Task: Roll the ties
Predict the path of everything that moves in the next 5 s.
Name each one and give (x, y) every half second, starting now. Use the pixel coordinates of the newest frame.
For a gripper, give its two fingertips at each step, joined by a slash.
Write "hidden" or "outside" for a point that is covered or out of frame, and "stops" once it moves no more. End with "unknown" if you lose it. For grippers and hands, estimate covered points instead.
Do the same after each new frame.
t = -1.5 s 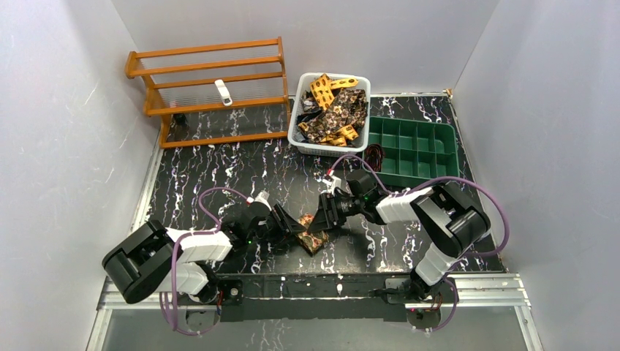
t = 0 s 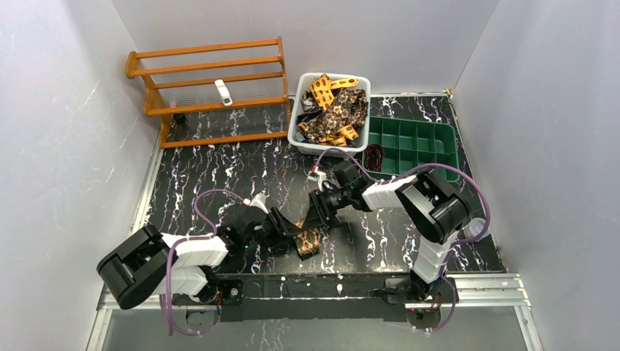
rolled brown patterned tie: (307, 240) (306, 245) (306, 245) (305, 246) (303, 246) (301, 246) (300, 245) (300, 237) (343, 180) (369, 161) (387, 156)
robot's left gripper: (296, 235)/(302, 230) (289, 237)/(297, 230) (295, 248)/(301, 244) (296, 248)/(300, 246) (295, 247)/(298, 245) (293, 247)/(296, 245) (291, 246)/(294, 245) (278, 241)/(290, 234) (272, 232)/(287, 226) (276, 230)/(292, 225) (277, 230)/(292, 226)
robot's right gripper: (302, 229)/(309, 225) (302, 232)/(310, 228) (303, 233)/(315, 230) (305, 237)/(317, 236) (300, 242)/(311, 241) (297, 241)/(307, 241) (296, 242)/(300, 242) (299, 230)/(304, 229) (336, 182)/(343, 182) (392, 143)/(399, 144) (396, 148)/(403, 148)

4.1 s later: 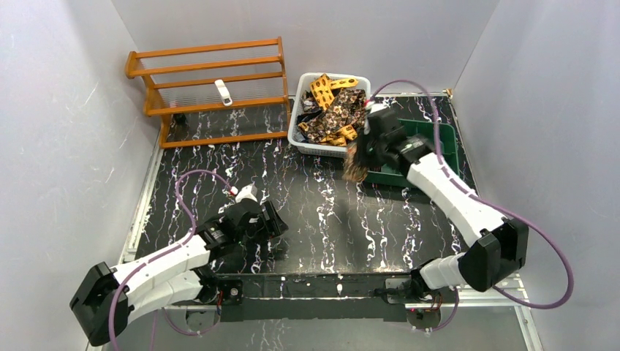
rolled brown patterned tie: (355, 165) (373, 160) (392, 154) (394, 158) (390, 165) stops
robot's right gripper: (355, 160)/(362, 160) (394, 148)/(401, 149) (396, 146)/(403, 146) (390, 155)/(397, 155) (388, 159)/(395, 159) (387, 161)/(394, 161) (386, 165)/(396, 165) (383, 162)/(399, 162) (385, 151)/(402, 150) (389, 153)/(397, 153) (386, 154)/(393, 154)

